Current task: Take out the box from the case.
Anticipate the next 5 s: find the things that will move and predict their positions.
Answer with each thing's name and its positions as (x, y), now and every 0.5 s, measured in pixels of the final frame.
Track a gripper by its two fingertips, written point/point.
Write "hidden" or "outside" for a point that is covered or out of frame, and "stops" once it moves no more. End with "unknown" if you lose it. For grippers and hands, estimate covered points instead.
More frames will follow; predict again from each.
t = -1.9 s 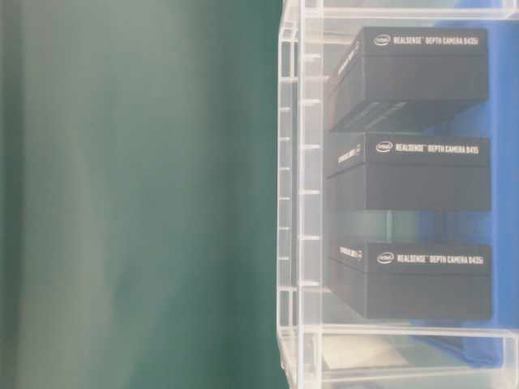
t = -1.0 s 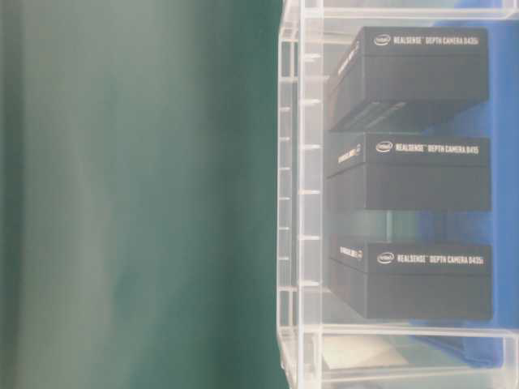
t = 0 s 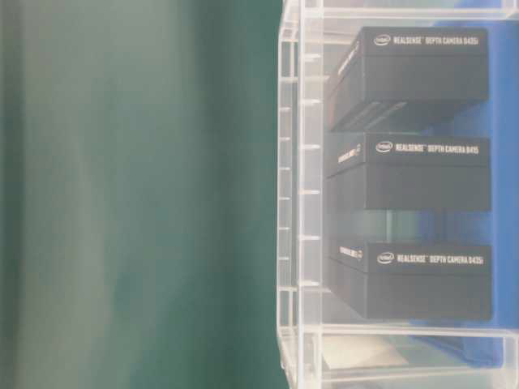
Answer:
robot's right gripper: outside outside outside outside outside outside outside outside outside outside (228, 54)/outside

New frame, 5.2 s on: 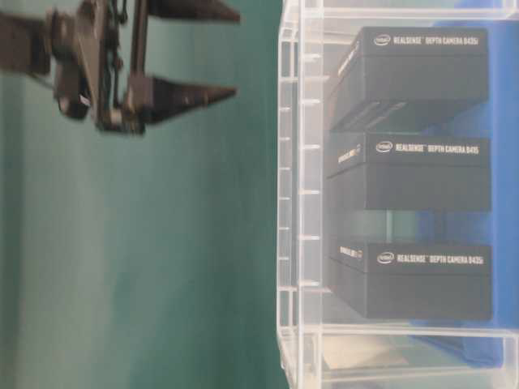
robot's right gripper: (228, 101)/(234, 13) (246, 202)/(257, 114) (251, 238)/(265, 150) (253, 234)/(265, 145) (253, 234)/(265, 145) (253, 234)/(265, 145) (253, 234)/(265, 145) (278, 227)/(285, 138) (304, 226)/(311, 138) (332, 228)/(337, 140) (369, 231)/(372, 141)

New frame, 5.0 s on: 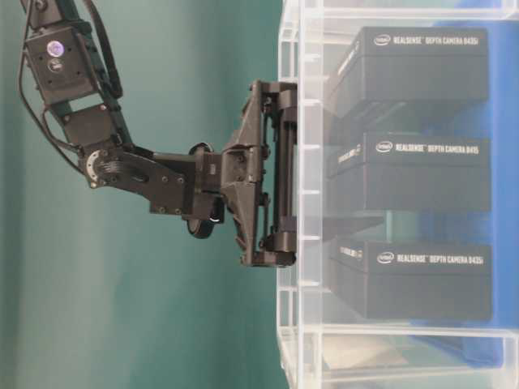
black RealSense D415 box: (408, 173) (408, 173) (408, 172) (405, 168) (367, 163) (294, 165) (215, 170) (177, 160) stops
robot's right gripper: (369, 231)/(372, 141) (374, 232)/(378, 143) (375, 216)/(377, 152) (374, 212)/(376, 148) (336, 209)/(337, 145) (260, 209)/(263, 145) (183, 211)/(188, 145) (142, 205)/(147, 137) stops

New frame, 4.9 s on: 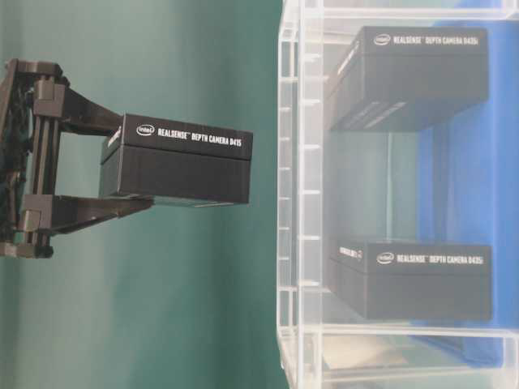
black RealSense D415 box: (177, 160) (178, 160) (171, 159) (153, 146) (126, 116) (150, 107) (255, 117) (408, 117) (499, 121) (503, 127) (507, 162)
robot's right gripper: (141, 205)/(147, 137) (141, 205)/(147, 137) (133, 210)/(138, 136) (110, 213)/(116, 121) (67, 201)/(78, 76) (71, 201)/(81, 73) (116, 200)/(121, 73) (339, 220)/(343, 94) outside outside outside

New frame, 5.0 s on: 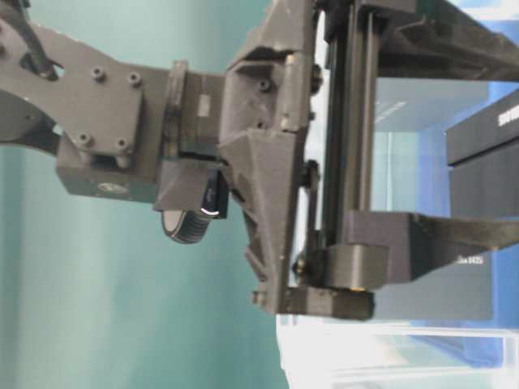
robot's right gripper: outside (466, 230)/(471, 58) (258, 235)/(273, 66) (222, 232)/(237, 68) (215, 110)/outside outside outside outside outside outside outside

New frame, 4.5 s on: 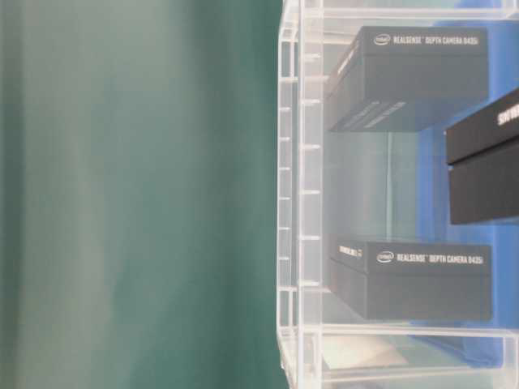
robot's left gripper: outside outside outside (184, 369)/(177, 286) (185, 306)/(176, 223) (189, 308)/(181, 224) (189, 308)/(181, 224) (189, 308)/(181, 224) (201, 305)/(193, 222) (256, 309)/(250, 229) (309, 302)/(304, 222)

